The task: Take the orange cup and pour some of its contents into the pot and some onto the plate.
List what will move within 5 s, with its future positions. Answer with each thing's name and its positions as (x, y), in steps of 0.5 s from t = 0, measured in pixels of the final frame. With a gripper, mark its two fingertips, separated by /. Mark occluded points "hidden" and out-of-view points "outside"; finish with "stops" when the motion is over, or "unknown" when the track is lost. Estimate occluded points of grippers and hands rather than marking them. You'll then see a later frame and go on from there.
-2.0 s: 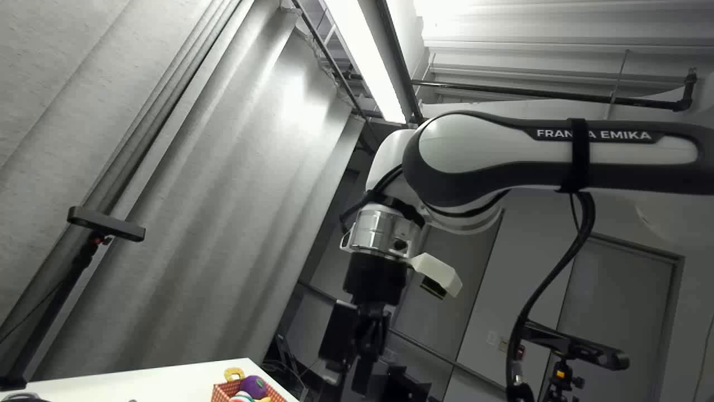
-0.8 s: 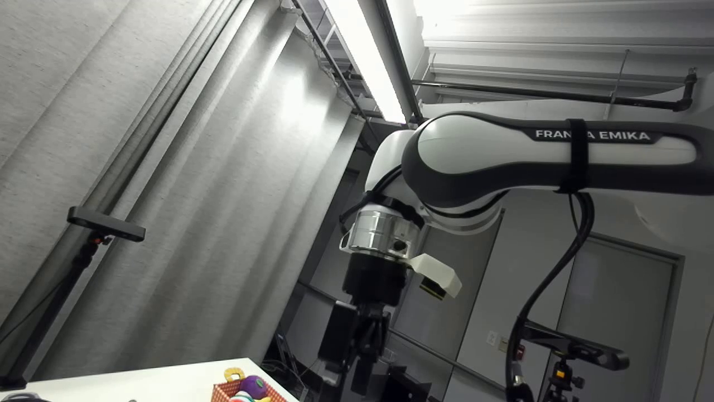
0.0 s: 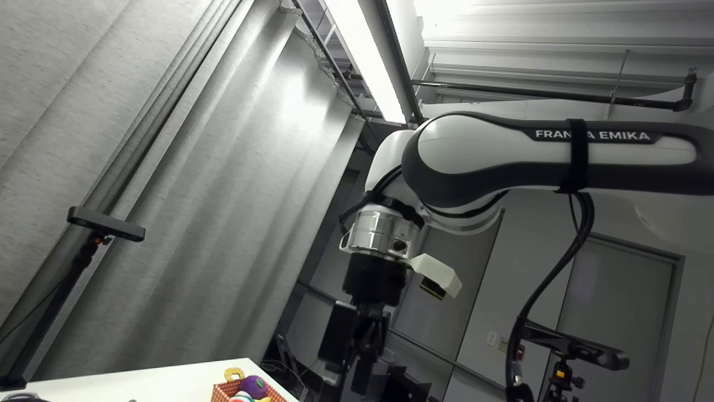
gripper: (359, 390)/outside (356, 388)/outside (333, 351)/(298, 352) (319, 318)/(285, 312) (288, 330)/(252, 326) (268, 338)/(230, 335) (265, 336)/(228, 335) (265, 337)/(228, 335) (256, 358)/(217, 359) (269, 372)/(231, 375) outside

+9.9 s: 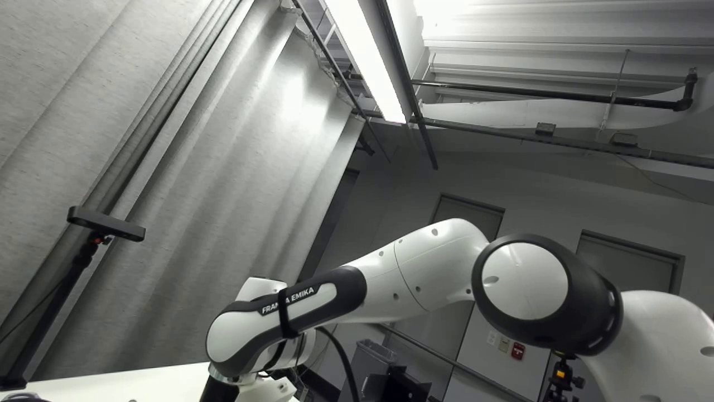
gripper: outside outside outside outside outside outside outside outside outside outside (223, 398)/outside

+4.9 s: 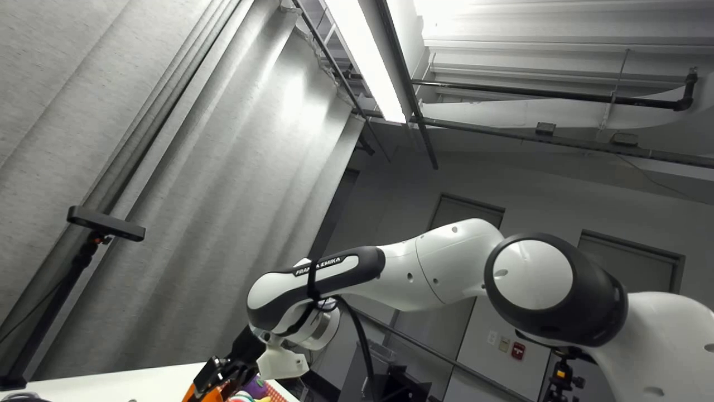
orange cup: (202, 399) hidden hidden hidden (213, 400) (220, 394) (222, 396) (222, 388) (222, 377) (228, 364) (229, 344)
gripper: (221, 401)/outside (232, 401)/outside outside outside outside (236, 391)/outside (241, 397)/outside (231, 387)/outside (239, 373)/(212, 396) (247, 365)/(220, 387) (245, 340)/(218, 357)

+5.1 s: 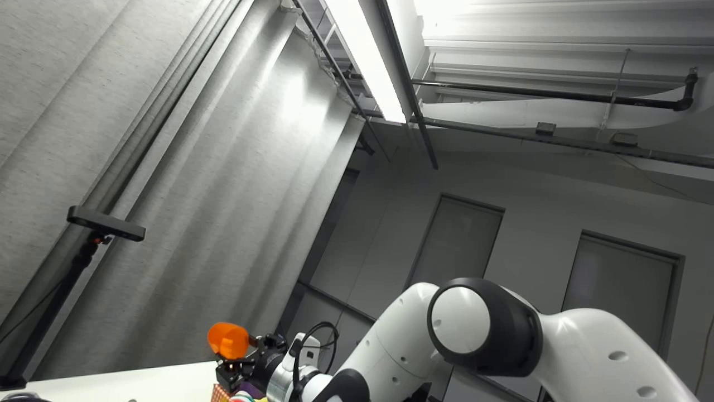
orange cup: (229, 341) (229, 342) (227, 351) (228, 352) (229, 352) (216, 357) (197, 365) (168, 376) (160, 380) (142, 399) hidden
gripper: (245, 339)/(218, 356) (245, 340)/(218, 357) (244, 349)/(216, 366) (246, 350)/(219, 367) (246, 350)/(218, 366) (241, 357)/(213, 371) (214, 367)/(185, 380) (187, 376)/(157, 382) (187, 376)/(160, 373) outside outside

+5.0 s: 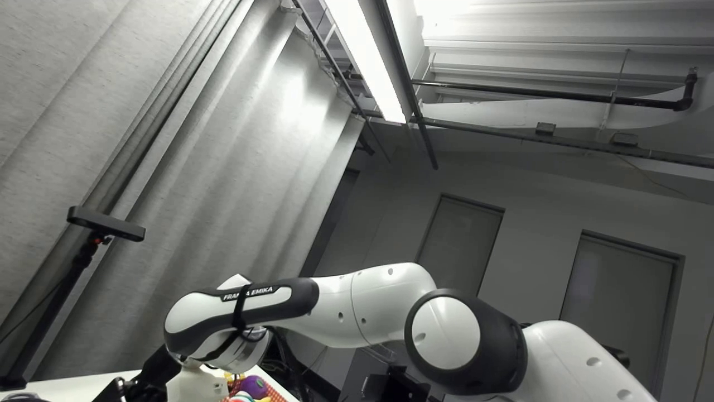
orange cup: hidden hidden hidden hidden (22, 386) (43, 382) (72, 375) (76, 359) (78, 351) (79, 337) (83, 323)
gripper: outside outside outside outside (32, 395)/outside (95, 360)/(57, 389) (99, 362)/(62, 393) (98, 344)/(59, 377) (97, 337)/(63, 375) (92, 320)/(60, 361) (103, 301)/(75, 341)

